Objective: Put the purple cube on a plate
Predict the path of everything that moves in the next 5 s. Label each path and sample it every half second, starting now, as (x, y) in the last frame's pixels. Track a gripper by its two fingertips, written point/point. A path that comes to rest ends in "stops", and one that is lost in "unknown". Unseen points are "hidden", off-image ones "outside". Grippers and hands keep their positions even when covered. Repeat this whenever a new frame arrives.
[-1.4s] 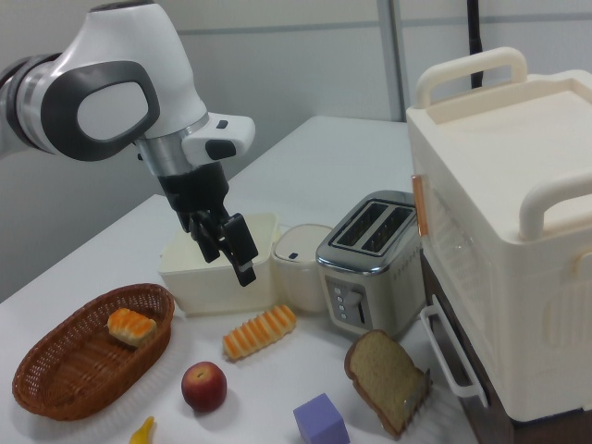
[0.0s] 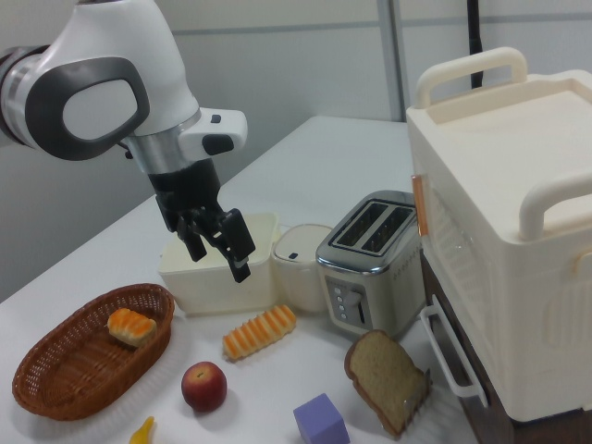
purple cube: (321, 425) (321, 425) (321, 425) (321, 425) (321, 425) (321, 425) (321, 425) (321, 425) (321, 425) (326, 420) (334, 411)
gripper: (243, 277)/(203, 259) (246, 282)/(205, 263) (252, 323)/(217, 297) (296, 394)/(264, 357) (307, 426)/(274, 389) (333, 431)/(301, 396) (343, 432)/(311, 398) (335, 421)/(303, 390) (339, 429)/(307, 399) (340, 436)/(309, 407) (336, 434)/(317, 416)

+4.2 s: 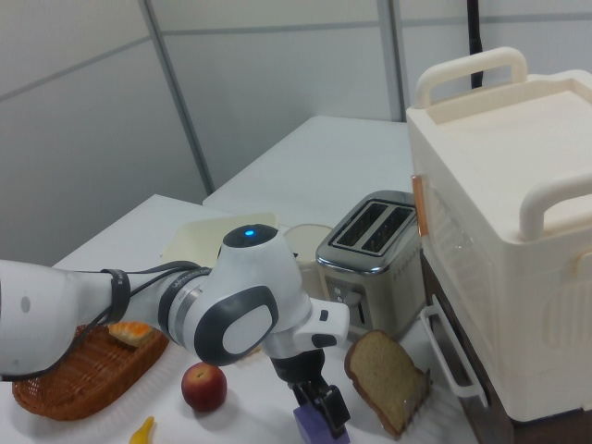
purple cube: (321, 425) (329, 416) (337, 407) (346, 401) (361, 435) hidden hidden hidden hidden hidden hidden
gripper: (339, 433)/(307, 403) (339, 437)/(310, 409) (337, 432)/(318, 414) (356, 406)/(337, 384) outside/(360, 432) outside outside outside (332, 351)/(302, 315) (275, 296)/(244, 270) (257, 282)/(226, 259)

